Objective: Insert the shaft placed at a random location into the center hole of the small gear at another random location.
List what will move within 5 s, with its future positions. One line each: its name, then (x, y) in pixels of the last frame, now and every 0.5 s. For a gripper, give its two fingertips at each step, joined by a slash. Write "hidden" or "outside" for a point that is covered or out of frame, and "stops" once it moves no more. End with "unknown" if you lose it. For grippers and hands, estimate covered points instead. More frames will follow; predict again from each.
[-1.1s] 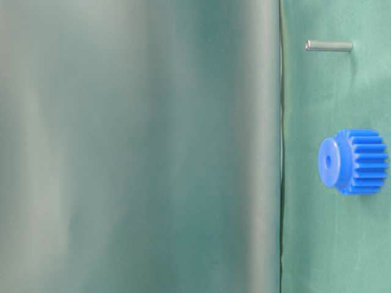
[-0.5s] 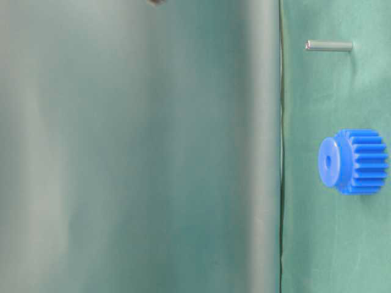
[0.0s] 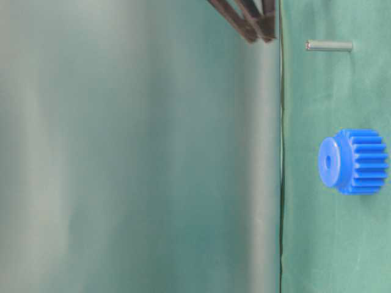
silver metal shaft: (329, 46) (329, 46) (329, 46) (307, 50) (273, 58) (267, 100) (270, 166) (302, 164) (324, 162) (336, 161) (341, 161)
black and white robot gripper: (270, 41)/(252, 42) (313, 56)/(296, 54) (316, 55)/(306, 54) (291, 59)/(285, 58) (253, 66)/(249, 66) (246, 110)/(242, 109) (249, 177)/(245, 177) (283, 177)/(279, 176) (306, 175)/(301, 174) (320, 174)/(314, 173) (329, 175)/(317, 171)

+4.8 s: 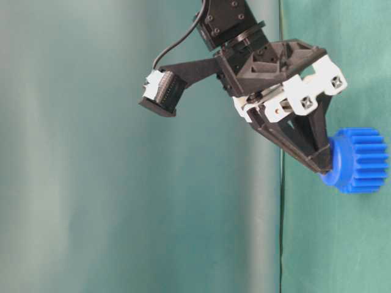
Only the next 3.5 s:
black and white robot gripper: (326, 173)/(320, 171) (334, 178)/(311, 170) (300, 181)/(275, 173) (230, 179)/(211, 172) outside outside outside outside

